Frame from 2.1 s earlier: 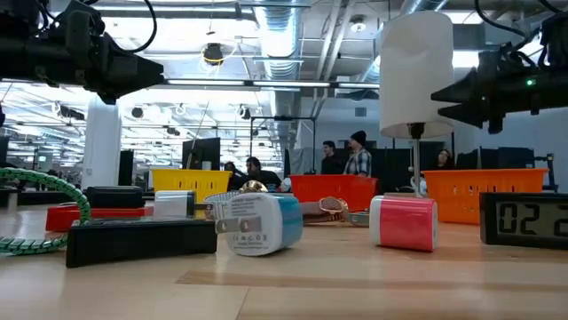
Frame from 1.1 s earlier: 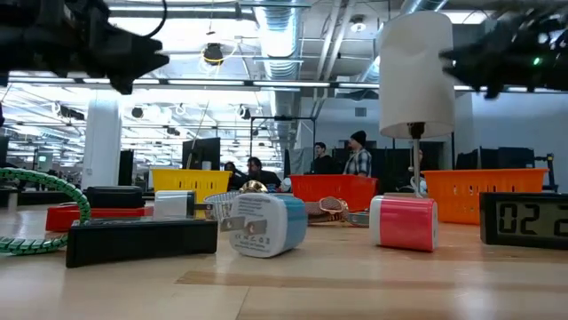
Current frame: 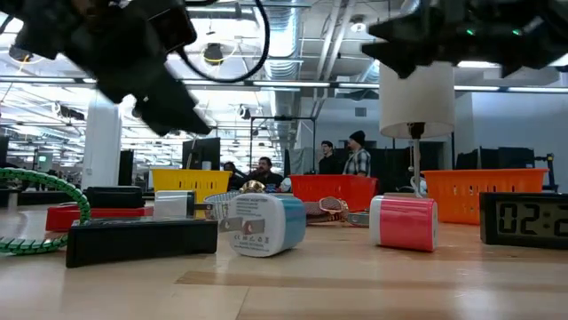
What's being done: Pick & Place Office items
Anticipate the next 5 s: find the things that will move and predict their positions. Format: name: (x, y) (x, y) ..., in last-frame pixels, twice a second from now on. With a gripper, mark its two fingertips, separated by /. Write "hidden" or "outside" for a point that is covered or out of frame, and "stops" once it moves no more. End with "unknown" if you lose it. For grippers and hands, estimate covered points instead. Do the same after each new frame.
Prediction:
silver and black charger: (176, 207) (176, 207) (177, 207) (178, 206) (198, 129) (193, 153) (187, 175) hidden hidden hidden hidden
robot's left gripper: (203, 137)/(188, 116) (188, 181)/(177, 178) (186, 206)/(176, 207) (180, 210)/(175, 210) (202, 130)/(201, 128) (189, 157)/(191, 159) (191, 174)/(192, 176) (204, 192)/(204, 195) (200, 189)/(200, 193) (210, 125)/(211, 124) (210, 118)/(211, 116)
robot's right gripper: (362, 31)/(356, 49) (298, 61)/(298, 72) (270, 94)/(271, 98) (279, 95)/(281, 99) (284, 102)/(287, 105) (283, 100)/(286, 104) (278, 96)/(281, 100) (275, 92)/(279, 96) (275, 93)/(279, 97) (272, 85)/(272, 91) (269, 63)/(263, 78)

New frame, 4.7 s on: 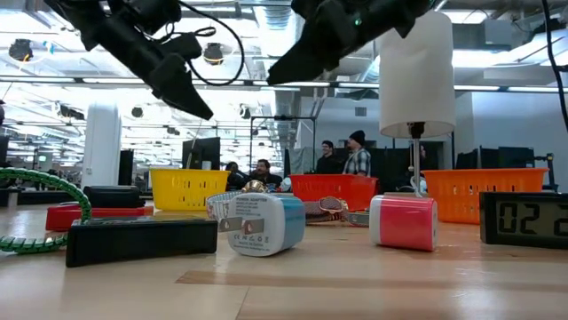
gold watch with silver band: (240, 200) (240, 200) (240, 200) (242, 202) (244, 202) (259, 186) (293, 135) (325, 112) (335, 130) (335, 154) (335, 178)
robot's right gripper: (269, 71)/(267, 81) (265, 95)/(258, 109) (239, 171)/(233, 173) (235, 223)/(229, 215) (240, 224)/(236, 220) (255, 202)/(254, 202) (297, 131)/(297, 131) (328, 106)/(328, 106) (334, 156)/(334, 156) (332, 172)/(332, 172) (331, 182)/(331, 182)

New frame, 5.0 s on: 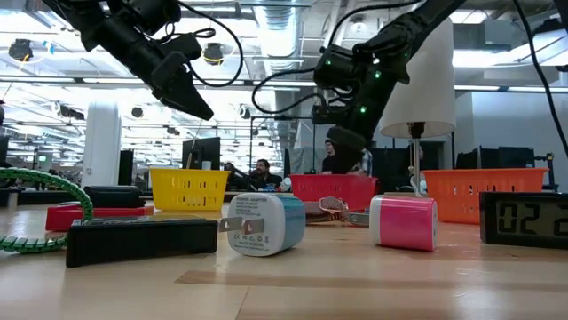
robot's right gripper: (331, 182)/(331, 182) (333, 192)/(333, 192) (324, 208)/(324, 208) (324, 197)/(326, 195) (326, 173)/(327, 170) (346, 152)/(345, 151) (394, 139)/(387, 142) (471, 116)/(451, 129) (527, 101)/(494, 119) outside/(545, 130) (536, 63)/(519, 90)

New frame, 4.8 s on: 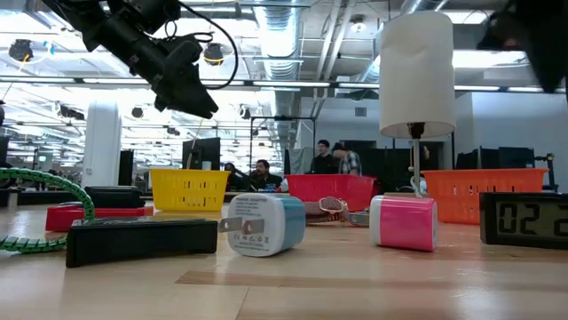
black digital clock: (534, 220) (534, 220) (534, 220) (535, 220) (530, 197) (521, 159) (511, 120) (496, 120) (476, 144) (469, 161) (469, 172)
robot's right gripper: outside/(553, 89) (531, 108)/(508, 129) (535, 175)/(510, 184) outside/(542, 237) (556, 238)/(547, 237) (560, 230)/(551, 229) (526, 134)/(521, 137) (496, 115)/(493, 117) (465, 147)/(465, 146) (461, 178)/(460, 177) (463, 182)/(463, 181)

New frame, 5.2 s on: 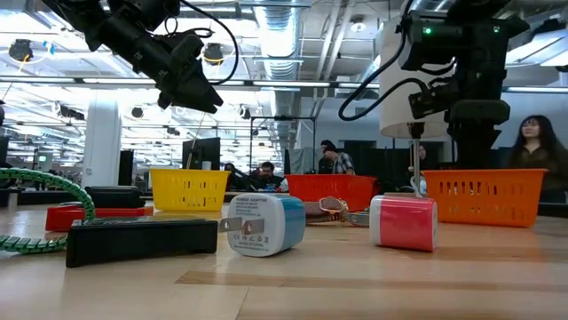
robot's left gripper: (216, 111)/(221, 105) (216, 111)/(221, 105) (216, 111)/(221, 105) (216, 111)/(221, 105) (216, 111)/(221, 105) (219, 106)/(223, 98) (215, 86)/(213, 72) (206, 75)/(203, 57) (208, 78)/(207, 63) (206, 92)/(206, 78) (187, 143)/(188, 137)
robot's right gripper: (463, 182)/(463, 181) (469, 182)/(469, 182) (463, 194)/(463, 194) (463, 194)/(464, 194) (459, 184)/(461, 183) (384, 95)/(379, 102) (363, 88)/(355, 95) (332, 46)/(328, 55) (333, 45)/(328, 54) (335, 51)/(330, 60) (337, 55)/(332, 65)

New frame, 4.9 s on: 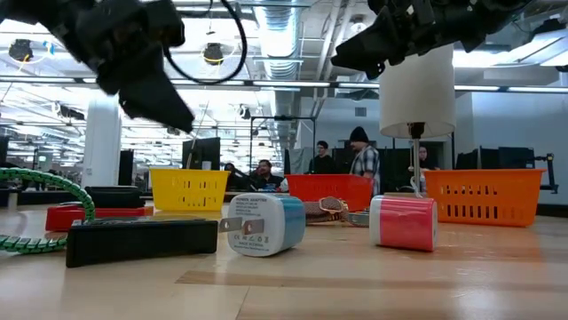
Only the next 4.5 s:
black power adapter: (113, 199) (113, 199) (113, 199) (113, 199) (113, 199) (113, 199) (113, 199) (113, 199) (141, 180) (186, 149)
robot's left gripper: (192, 132)/(192, 124) (155, 144)/(155, 138) (155, 140)/(157, 135) (159, 133)/(161, 126) (132, 184)/(129, 175) (129, 189)/(123, 181) (128, 211)/(112, 209) (125, 207)/(114, 205) (155, 198)/(153, 196) (211, 119)/(213, 114)
robot's right gripper: (336, 52)/(331, 62) (339, 60)/(334, 70) stops

